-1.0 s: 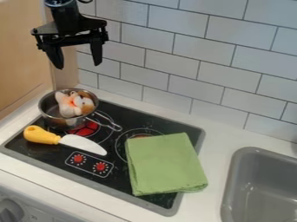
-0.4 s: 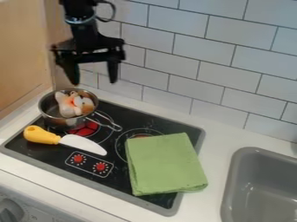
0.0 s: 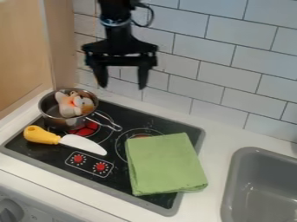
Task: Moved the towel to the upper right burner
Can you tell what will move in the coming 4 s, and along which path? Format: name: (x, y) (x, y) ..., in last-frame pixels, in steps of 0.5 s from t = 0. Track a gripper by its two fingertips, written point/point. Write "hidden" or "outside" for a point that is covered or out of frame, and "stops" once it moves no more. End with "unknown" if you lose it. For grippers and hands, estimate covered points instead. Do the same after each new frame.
green folded towel: (165, 164) (165, 164) (165, 164) (166, 163) (167, 162) (171, 153) (173, 139) (172, 127) (171, 126)
black robot gripper: (103, 87)/(142, 89) (124, 124)/(163, 129) (144, 160)/(184, 169) (146, 166)/(184, 176) (148, 167)/(185, 177) (152, 155)/(186, 166) (155, 140)/(187, 149) (154, 127)/(186, 136) (152, 121)/(184, 129)

